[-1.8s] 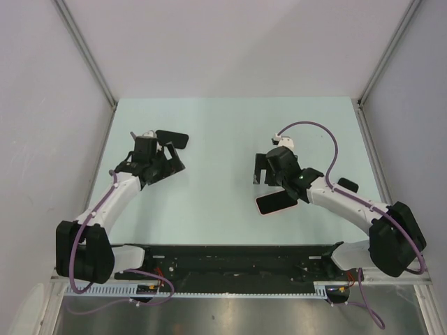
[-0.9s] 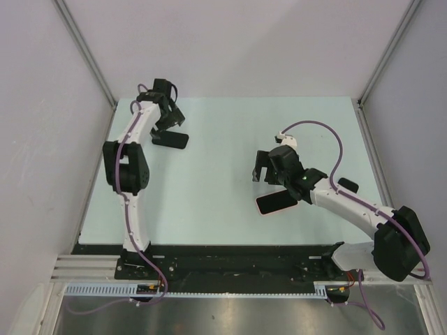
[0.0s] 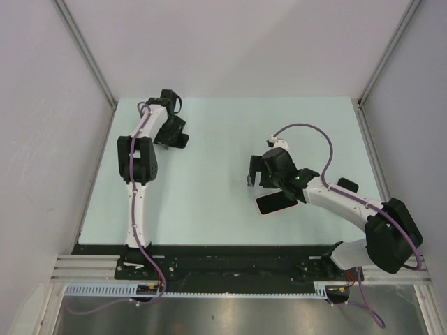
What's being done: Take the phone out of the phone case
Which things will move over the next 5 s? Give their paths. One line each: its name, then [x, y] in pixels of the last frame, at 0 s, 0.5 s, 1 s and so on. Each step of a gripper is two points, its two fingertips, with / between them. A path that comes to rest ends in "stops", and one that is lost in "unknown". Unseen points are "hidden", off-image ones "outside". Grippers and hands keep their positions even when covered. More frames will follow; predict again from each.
black phone in dark case: [172, 139] [172, 139] [172, 139] [172, 139] [171, 140] [168, 144] [163, 150] [163, 151] [164, 152] [176, 161] [188, 171]
robot's left gripper: [166, 149]/[178, 135] [164, 158]/[177, 144] [169, 139]/[182, 124] [169, 141]/[182, 127] [167, 145]/[180, 131] [166, 150]/[179, 135] [166, 160]/[181, 147] [142, 151]/[159, 138] [139, 145]/[155, 132] [158, 160]/[175, 149] [172, 164]/[193, 161]
robot's right gripper: [248, 179]/[271, 179] [242, 180]/[264, 180] [244, 180]/[266, 181] [245, 181]/[267, 181] [243, 184]/[265, 183] [244, 183]/[266, 183] [241, 184]/[263, 183] [240, 185]/[262, 184] stops

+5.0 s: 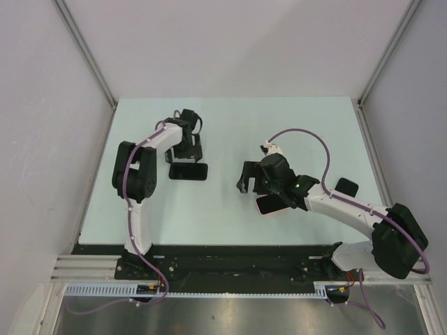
black phone in dark case: [189, 171] [189, 172] [189, 172] [189, 172] [189, 172] [189, 172] [189, 173] [190, 174] [195, 170] [201, 166] [202, 166]
robot's left gripper: [172, 164]/[194, 161] [180, 163]/[202, 160] [182, 178]/[199, 166] [187, 183]/[203, 170] [183, 180]/[199, 164] [198, 164]/[213, 150] [189, 180]/[208, 169] [177, 187]/[196, 176] [175, 179]/[192, 166] [191, 157]/[209, 148] [189, 163]/[210, 160]
robot's right gripper: [238, 185]/[259, 185] [234, 187]/[256, 187] [232, 190]/[254, 189] [232, 193]/[254, 191] [231, 193]/[253, 191] stops

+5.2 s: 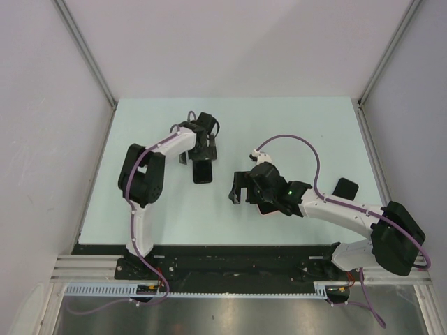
black phone in dark case: [202, 166] [202, 166] [205, 166] [205, 166] [206, 166] [212, 170] [219, 174] [222, 171] [228, 159] [227, 149] [221, 151]
robot's left gripper: [187, 163]/[208, 161] [189, 164]/[210, 162] [192, 166]/[214, 163] [192, 166]/[214, 166] [197, 164]/[217, 164] [205, 166]/[222, 165] [213, 173]/[229, 168] [212, 173]/[228, 167] [202, 155]/[217, 146] [215, 149]/[222, 141] [223, 149]/[228, 143]
robot's right gripper: [230, 196]/[252, 194] [230, 196]/[251, 194] [228, 198]/[250, 195] [227, 199]/[249, 197] [227, 200]/[248, 197] [236, 191]/[254, 196] [228, 183]/[239, 191] [221, 180]/[222, 181] [231, 166]/[232, 167] [233, 159]/[234, 159] [227, 162]/[227, 162]

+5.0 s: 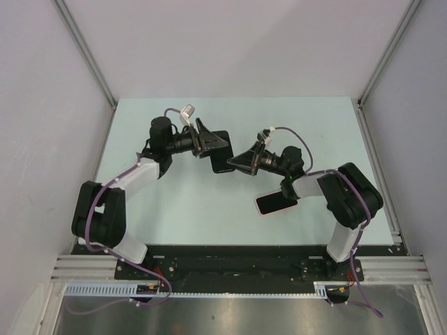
black phone in dark case: [221, 151] [221, 150] [217, 149] [216, 147] [213, 146] [212, 147] [211, 148] [208, 140] [203, 126] [197, 115] [193, 110]
robot's left gripper: [223, 149]/[228, 143] [224, 144]/[225, 143] [218, 143]/[219, 142] [216, 141]/[217, 140] [212, 140]/[213, 139] [212, 141]/[212, 140] [212, 143]/[212, 142] [211, 132]/[211, 131] [205, 118]/[205, 117] [197, 106]/[196, 106] [191, 98]/[190, 98]
robot's right gripper: [227, 162]/[227, 162] [229, 160]/[228, 161] [240, 162]/[240, 168] [234, 159]/[233, 166] [234, 154]/[233, 163] [232, 152]/[231, 159] [223, 157]/[223, 157] [225, 147]/[224, 148] [221, 133]/[220, 134] [217, 122]/[216, 123] [214, 111]/[213, 112]

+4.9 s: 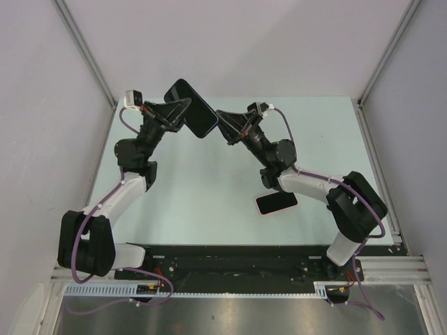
black phone in dark case: [191, 108] [200, 116] [205, 118] [208, 121] [209, 122] [209, 123] [210, 123] [210, 123] [210, 123] [209, 122] [206, 121]
robot's left gripper: [192, 99]/[191, 98] [201, 105]/[199, 105] [204, 107]/[203, 106] [209, 112]/[207, 111] stops
robot's right gripper: [214, 113]/[213, 113] [203, 118]/[203, 118] [246, 129]/[245, 132] [239, 138]/[244, 138] [236, 143]/[242, 142] [235, 137]/[241, 135] [233, 133]/[240, 133] [237, 133]/[244, 132] [236, 134]/[242, 133] [234, 135]/[241, 134] [231, 134]/[239, 134]

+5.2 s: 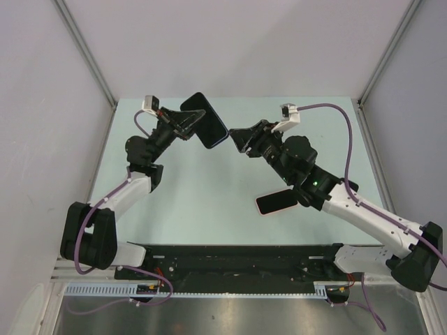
black phone in dark case: [205, 120] [202, 118] [201, 120] [201, 122] [202, 124] [207, 128] [214, 134] [224, 141] [228, 146] [239, 157] [250, 168]
robot's left gripper: [206, 111]/[205, 110] [203, 109]/[202, 108] [202, 111]/[202, 110] [202, 113]/[202, 112] [203, 115]/[203, 114] [209, 119]/[208, 118] [219, 125]/[218, 124] [229, 133]/[229, 132] [236, 142]/[232, 131] [237, 153]/[231, 136] [229, 144]/[237, 133]
robot's right gripper: [228, 133]/[237, 133] [226, 129]/[234, 130] [225, 132]/[233, 133] [224, 135]/[232, 136] [220, 140]/[228, 141] [221, 145]/[227, 145] [222, 149]/[225, 150] [227, 156]/[227, 157] [231, 160]/[231, 161] [246, 164]/[247, 164] [257, 179]/[259, 179]

